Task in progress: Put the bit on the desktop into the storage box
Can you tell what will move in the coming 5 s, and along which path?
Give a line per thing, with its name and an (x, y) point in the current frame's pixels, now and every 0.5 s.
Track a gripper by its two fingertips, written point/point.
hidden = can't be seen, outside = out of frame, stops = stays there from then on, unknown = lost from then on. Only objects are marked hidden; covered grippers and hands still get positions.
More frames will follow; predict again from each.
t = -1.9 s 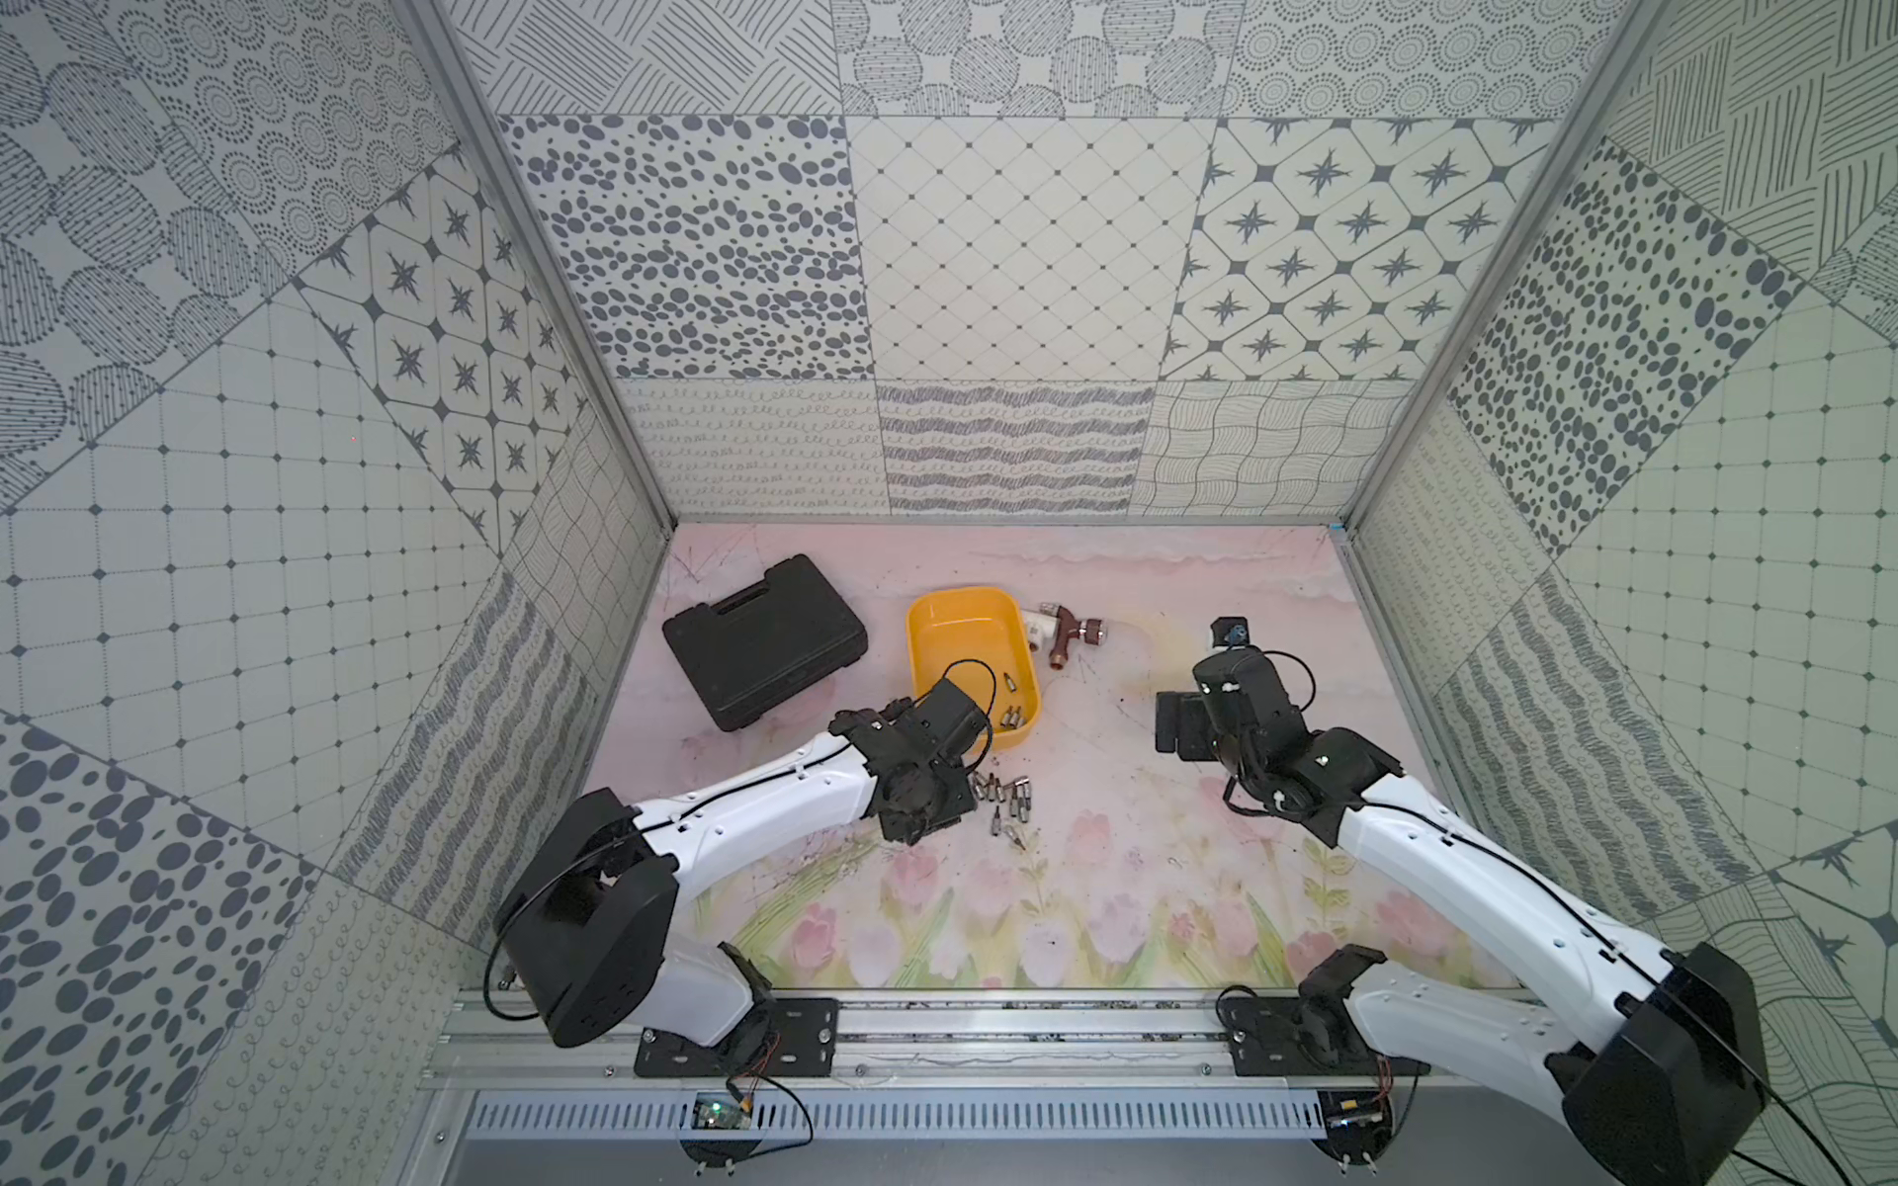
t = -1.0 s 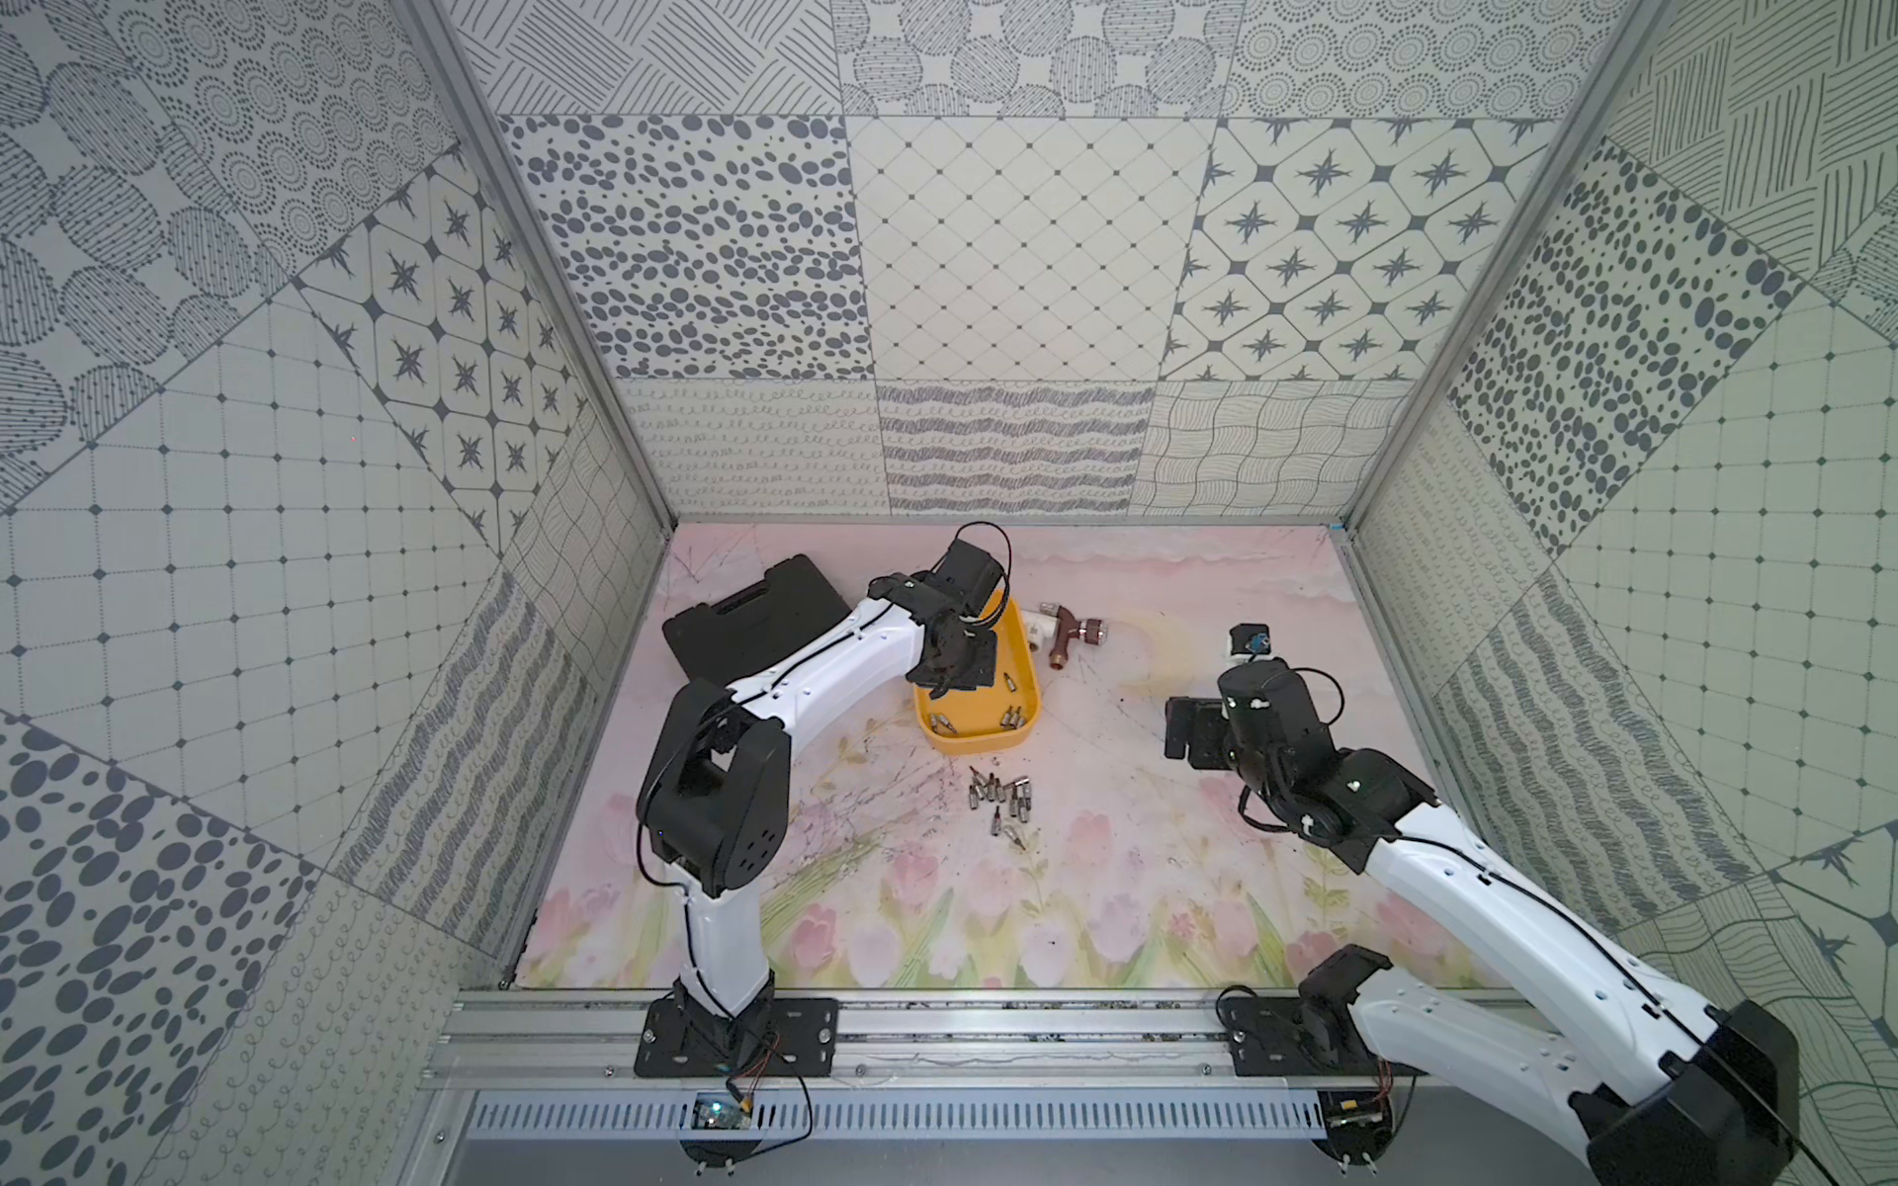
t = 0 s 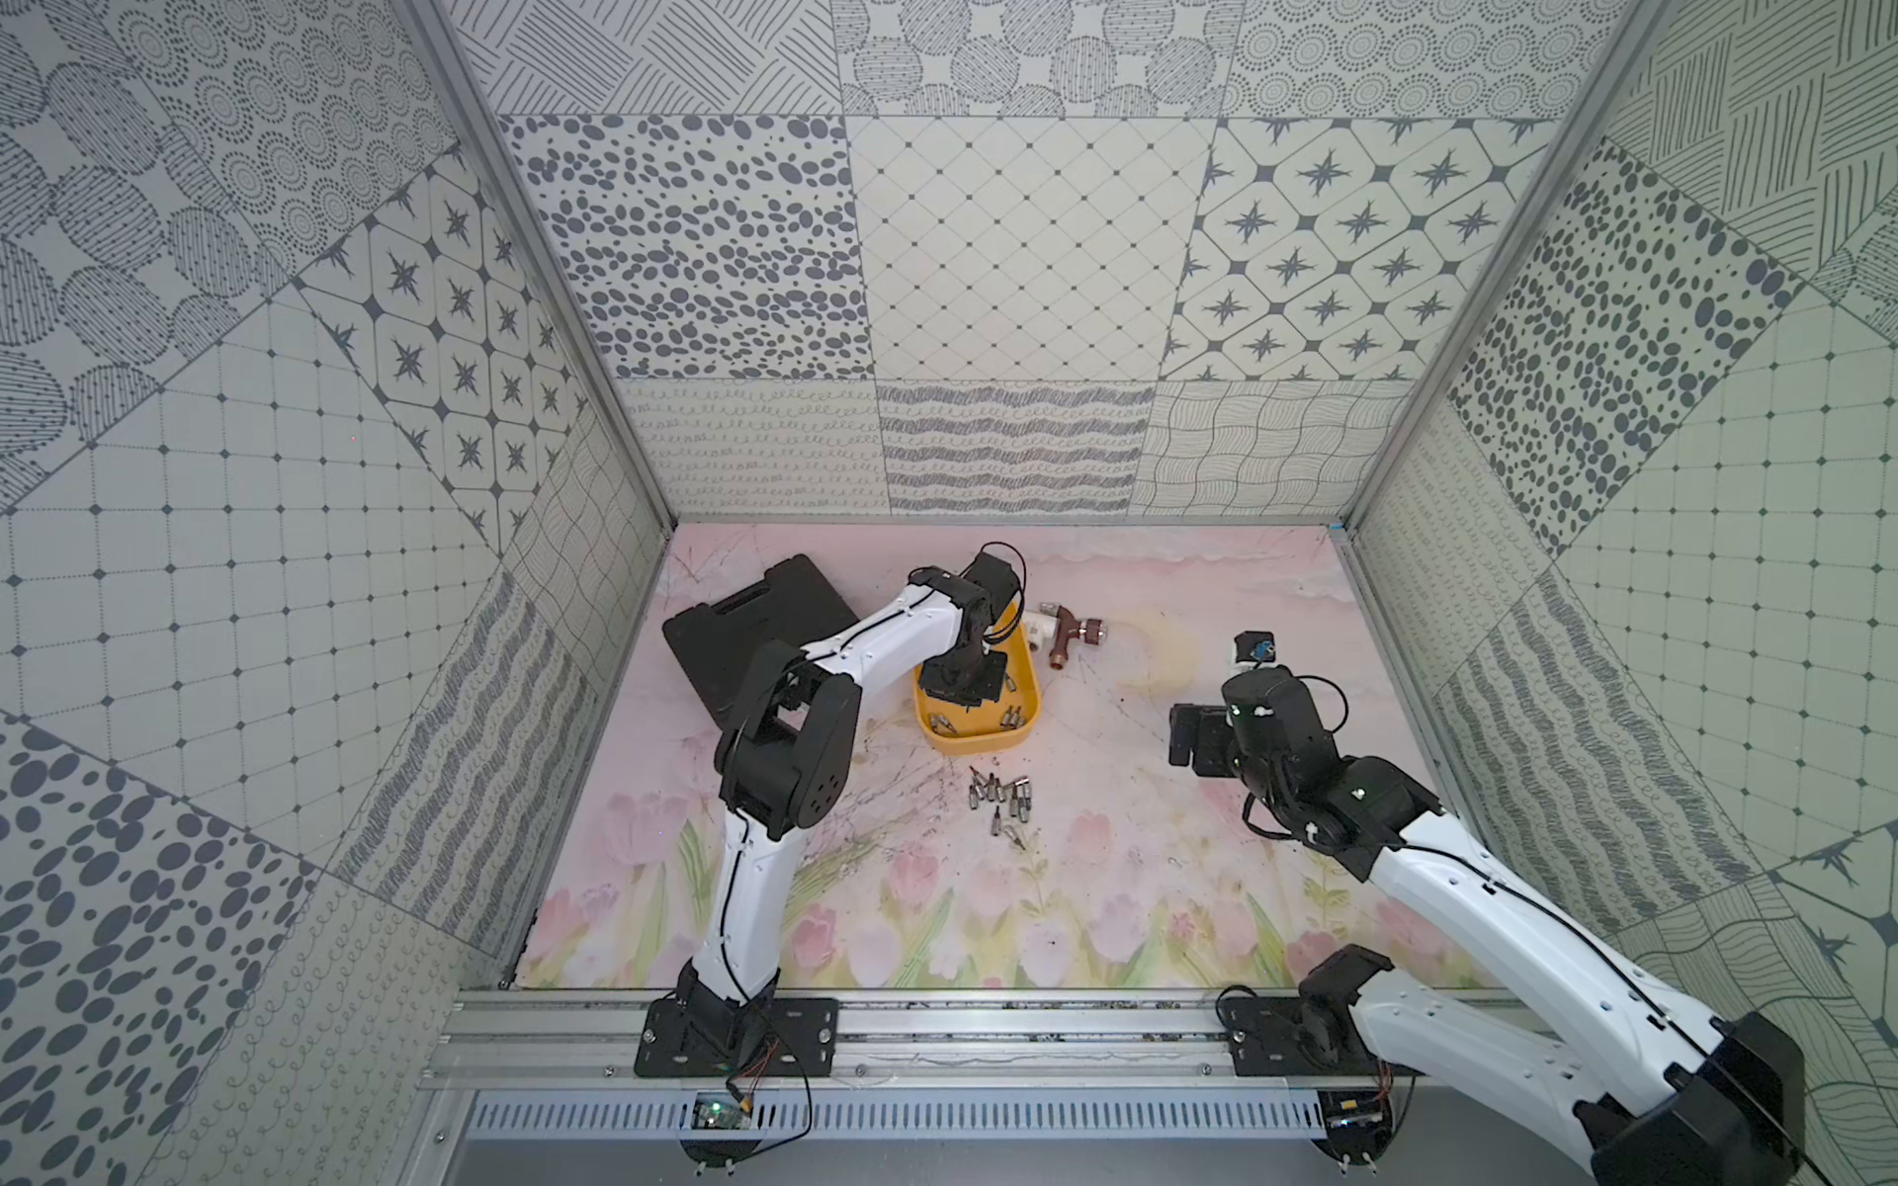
left gripper: (964, 697)/(979, 697) (958, 696)/(979, 699) (962, 720)/(982, 722) (967, 790)/(986, 791) (977, 825)/(995, 825) stops

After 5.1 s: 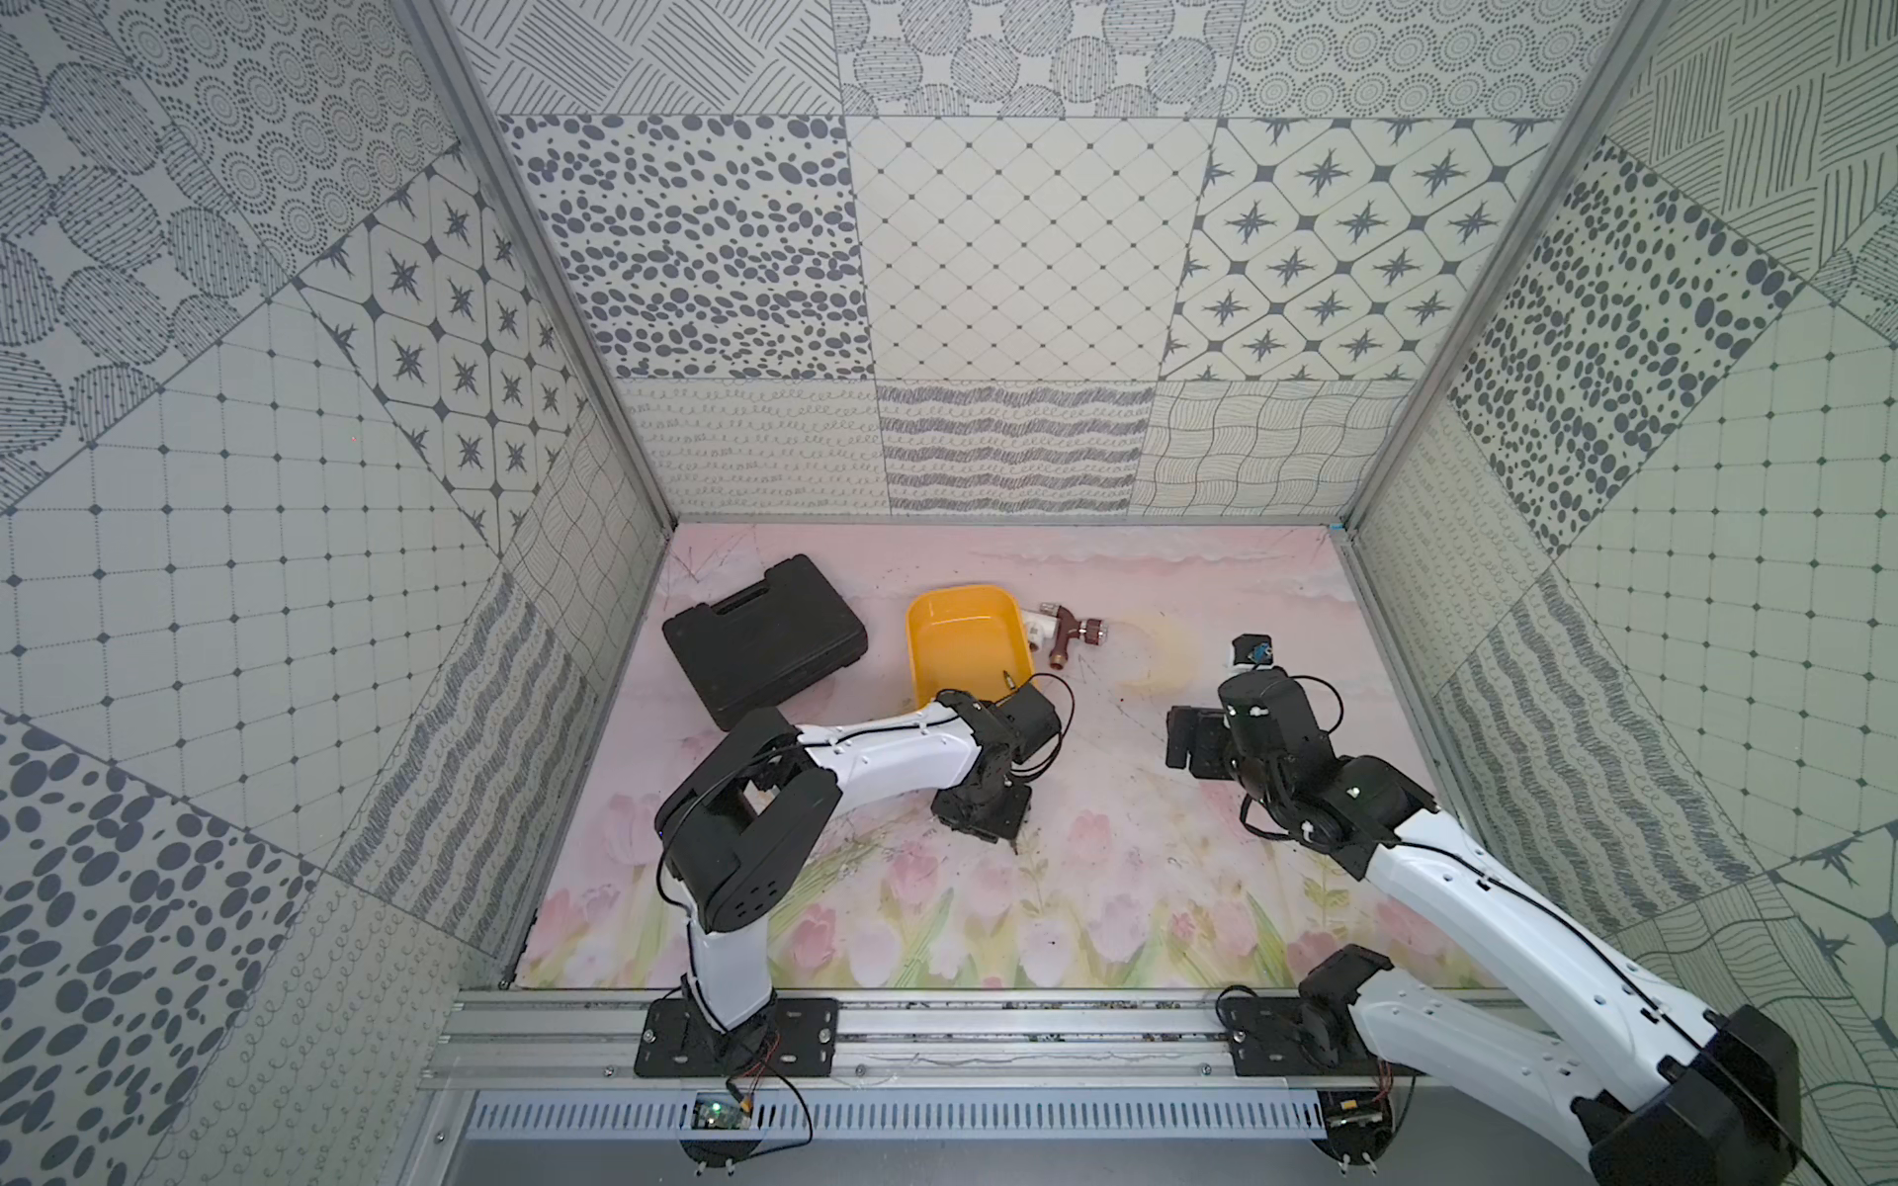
left gripper: (991, 827)/(1002, 827) (985, 783)/(997, 783) (979, 738)/(991, 738) (964, 700)/(976, 700) (958, 706)/(970, 706) (958, 712)/(970, 712) (953, 710)/(971, 710) (943, 716)/(961, 718) (923, 732)/(936, 722) (898, 748)/(902, 720) (875, 747)/(873, 717)
right gripper: (1171, 720)/(1168, 756) (1171, 720)/(1168, 756) (1171, 720)/(1168, 756) (1174, 720)/(1171, 756) (1174, 720)/(1171, 756) (1174, 720)/(1171, 756) (1173, 720)/(1170, 756) (1159, 722)/(1161, 756) (1102, 746)/(1110, 776) (1028, 789)/(1038, 814) (1003, 825)/(1018, 841)

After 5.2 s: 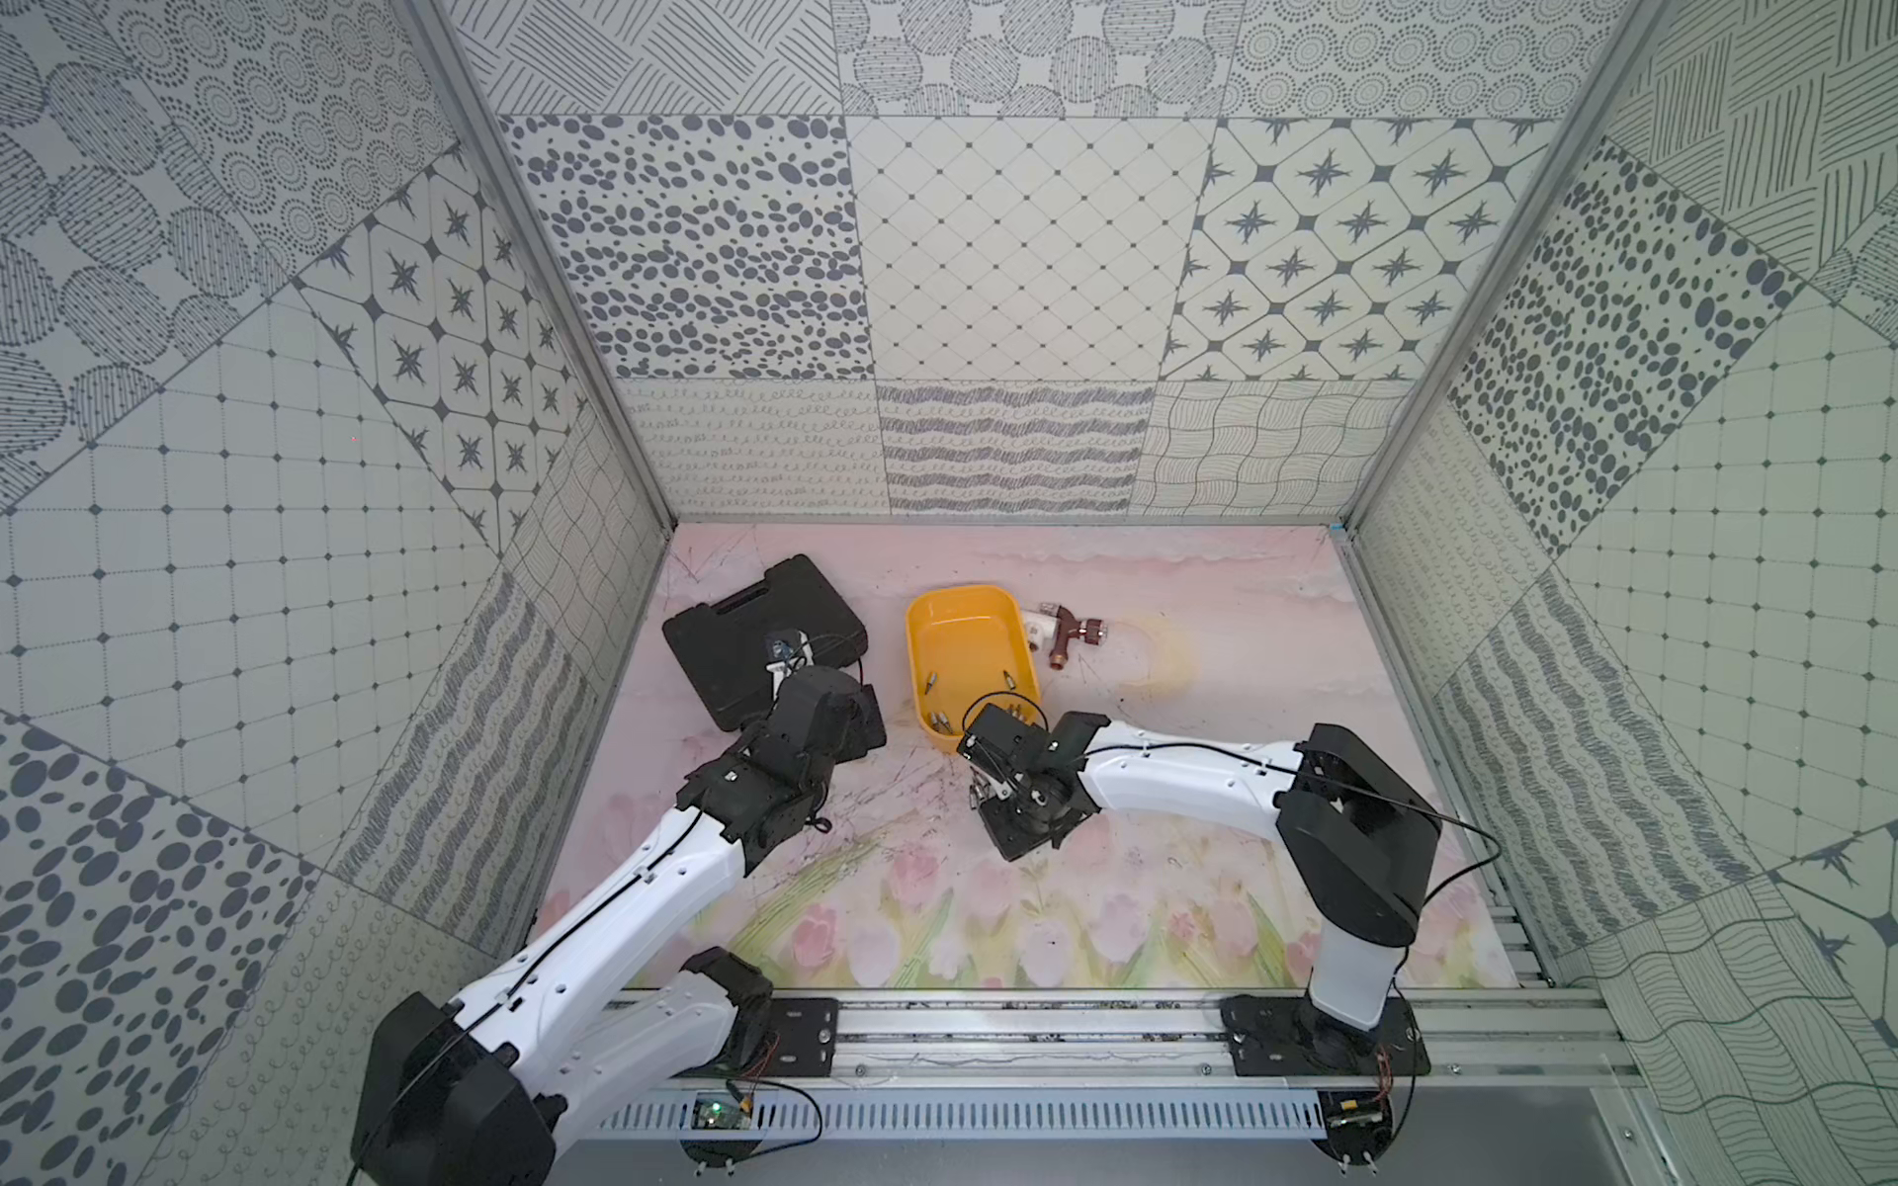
left gripper: (869, 744)/(866, 715) (867, 742)/(864, 712) (864, 740)/(861, 710) (863, 738)/(860, 709) (863, 738)/(860, 709) (867, 740)/(864, 710) (872, 741)/(870, 712) (877, 741)/(874, 712) (880, 741)/(877, 712) (888, 744)/(885, 714) (923, 772)/(924, 744)
right gripper: (999, 833)/(1017, 845) (1001, 834)/(1016, 844) (1002, 835)/(1015, 843) (997, 826)/(1009, 832) (991, 765)/(1001, 771) (987, 697)/(996, 703) (979, 683)/(988, 689) (976, 690)/(985, 696) (973, 689)/(987, 699) (1004, 674)/(1016, 690) (1073, 676)/(1081, 702)

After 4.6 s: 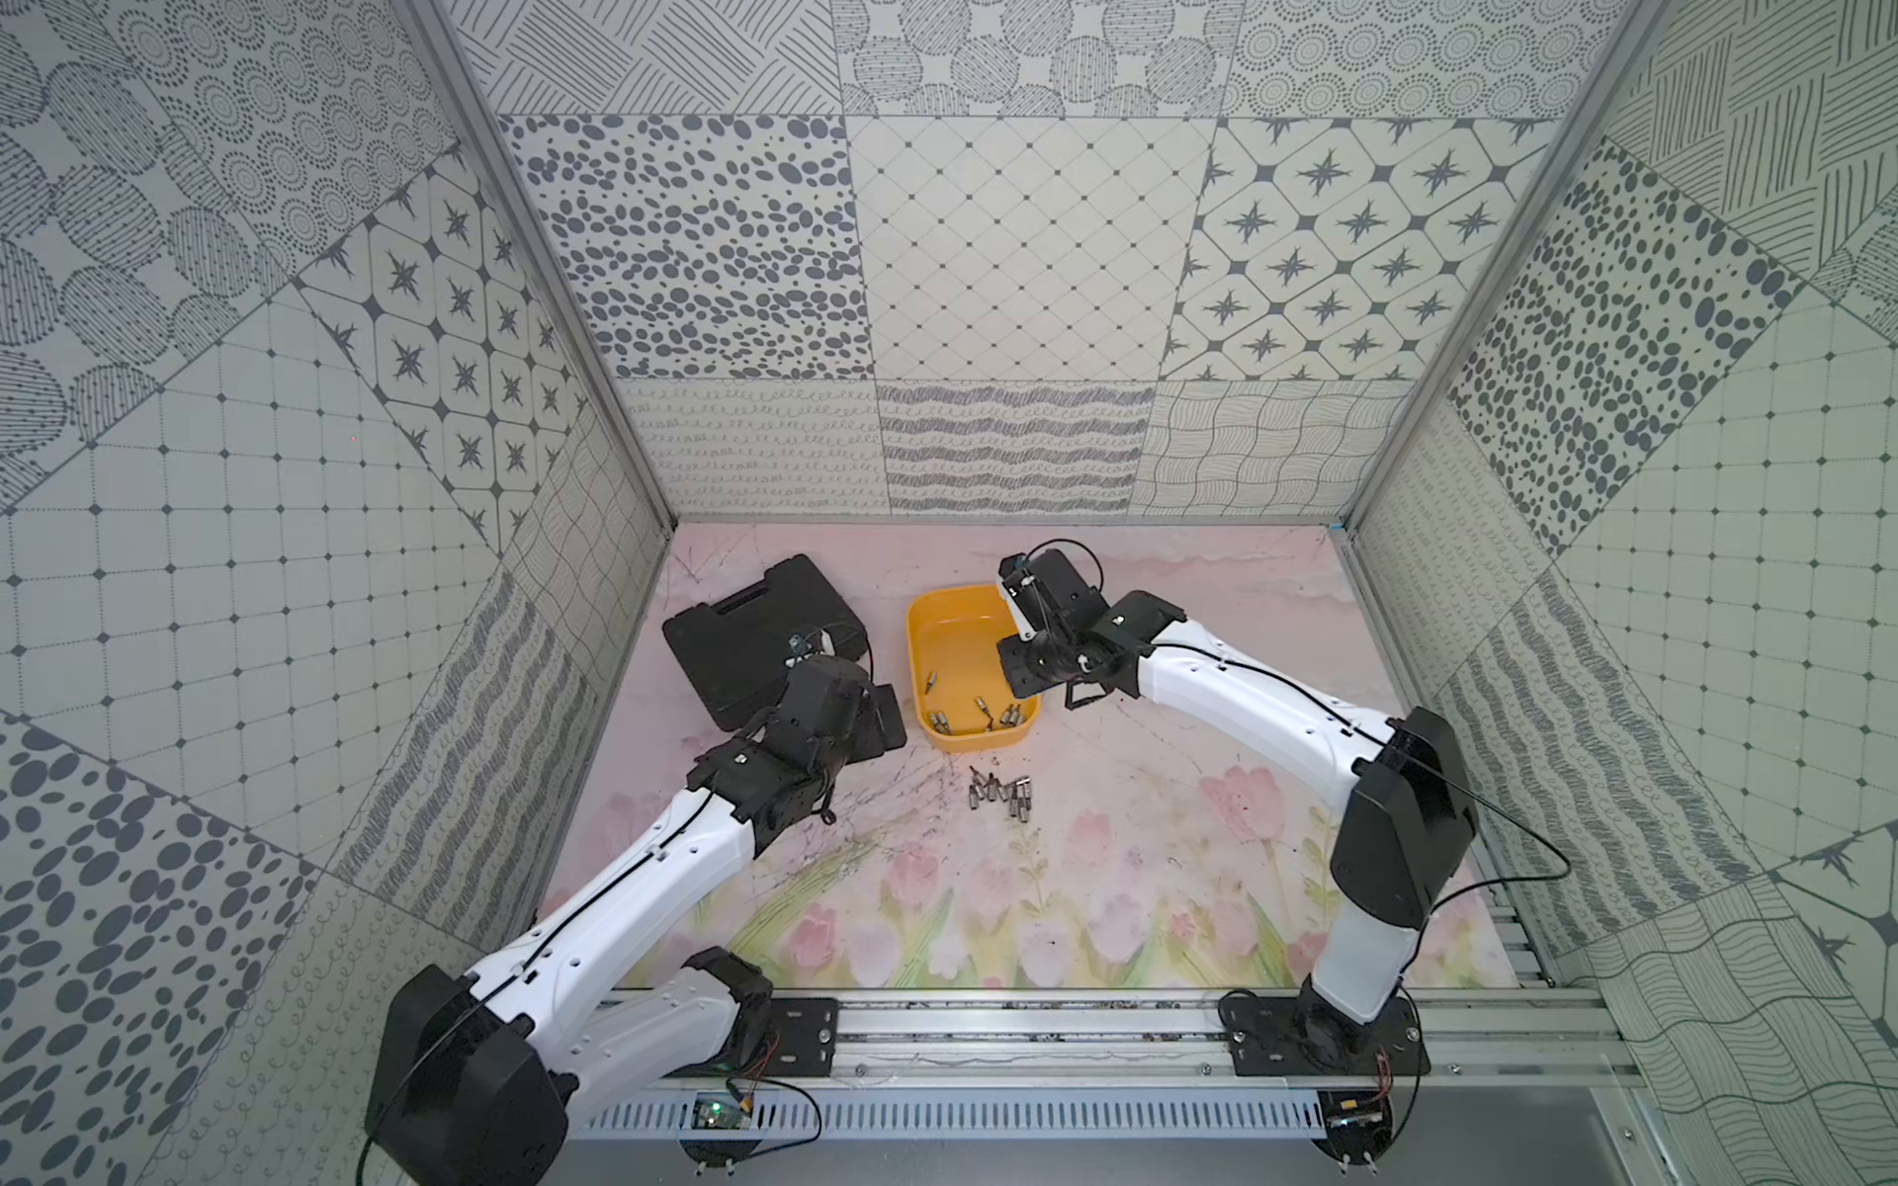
left gripper: (890, 744)/(887, 715) (932, 779)/(934, 752) (954, 809)/(962, 788) (967, 822)/(976, 802) (972, 817)/(988, 802) (970, 809)/(987, 798) (970, 807)/(985, 798) (973, 804)/(982, 798) (973, 806)/(982, 801) (967, 786)/(976, 780) (967, 745)/(976, 739)
right gripper: (1011, 670)/(1023, 688) (1088, 678)/(1095, 705) (1153, 679)/(1154, 711) (1175, 681)/(1173, 714) (1181, 685)/(1178, 718) stops

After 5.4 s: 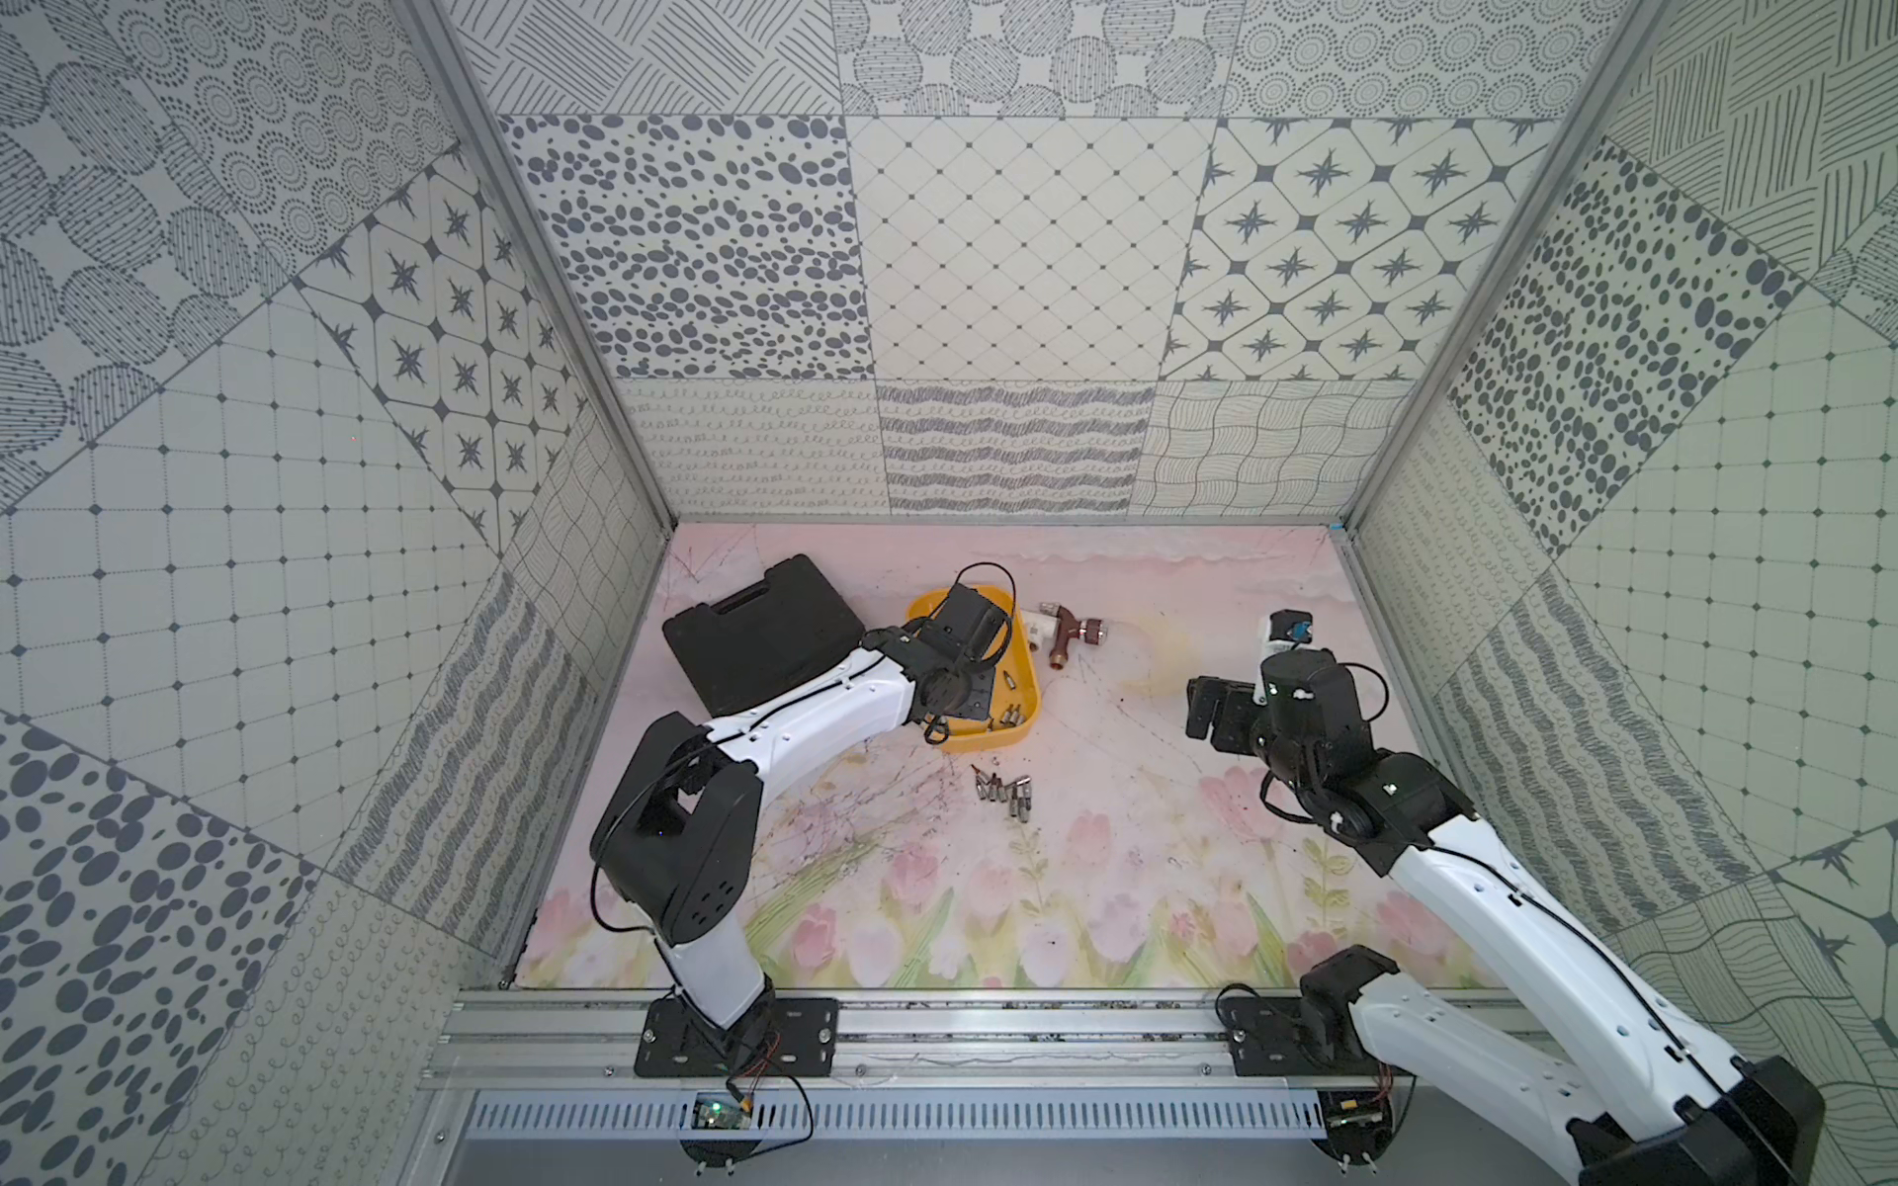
left gripper: (967, 712)/(976, 706) (973, 715)/(982, 709) (973, 717)/(984, 711) (970, 718)/(987, 709) (967, 715)/(985, 706) (951, 722)/(967, 710) (927, 734)/(935, 713) (900, 744)/(900, 718) (884, 745)/(881, 719) stops
right gripper: (1192, 694)/(1192, 726) (1195, 694)/(1192, 726) (1195, 696)/(1192, 729) (1195, 697)/(1192, 729) (1188, 699)/(1187, 732) (1147, 714)/(1151, 746) (1090, 740)/(1097, 771) (1045, 766)/(1054, 792) (1025, 779)/(1036, 801) stops

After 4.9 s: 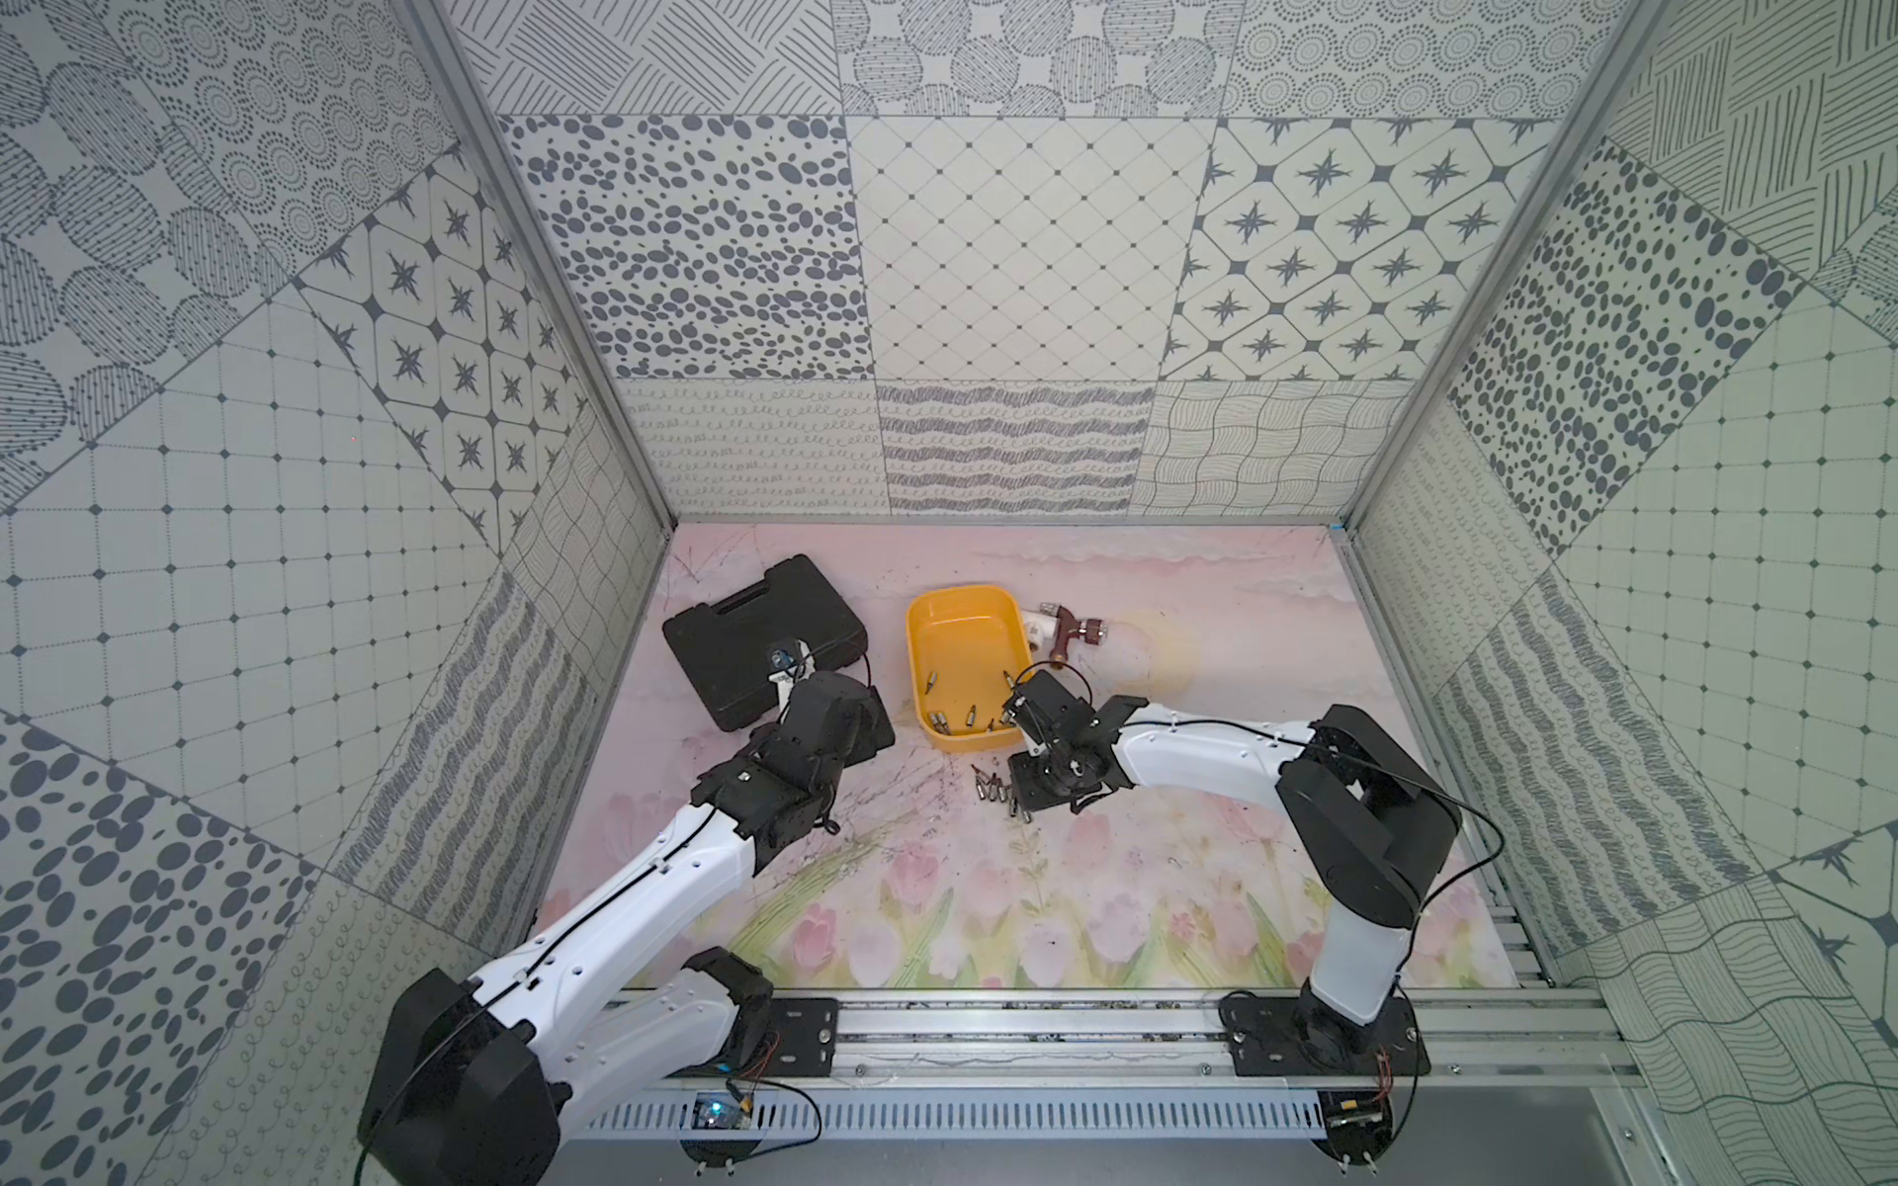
right gripper: (1020, 789)/(1032, 804) (1023, 791)/(1030, 801) (1025, 793)/(1032, 802) (1027, 784)/(1036, 793) (1022, 725)/(1031, 734) (992, 673)/(1001, 682) (982, 673)/(991, 682) (975, 672)/(985, 683) (976, 668)/(991, 684) (992, 694)/(1007, 712) (1005, 732)/(1020, 750)

